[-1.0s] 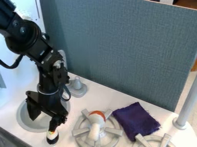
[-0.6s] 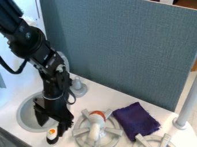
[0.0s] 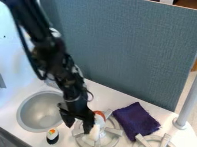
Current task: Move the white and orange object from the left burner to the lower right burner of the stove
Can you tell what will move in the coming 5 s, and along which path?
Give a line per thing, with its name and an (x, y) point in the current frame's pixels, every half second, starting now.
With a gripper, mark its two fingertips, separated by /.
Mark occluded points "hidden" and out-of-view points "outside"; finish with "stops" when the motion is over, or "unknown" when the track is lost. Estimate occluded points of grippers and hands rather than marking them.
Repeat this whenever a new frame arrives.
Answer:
white and orange toy mushroom: (96, 125) (96, 125) (96, 125) (97, 125) (100, 124) (121, 129) (139, 135) hidden hidden (156, 145) (156, 145)
black robot gripper: (69, 127)/(87, 133) (78, 133)/(96, 139) (86, 133)/(104, 139) (89, 133)/(103, 138) (93, 131)/(103, 136) (113, 133)/(123, 141) (130, 138)/(141, 146) outside outside (118, 137)/(137, 146) (67, 130)/(84, 145)

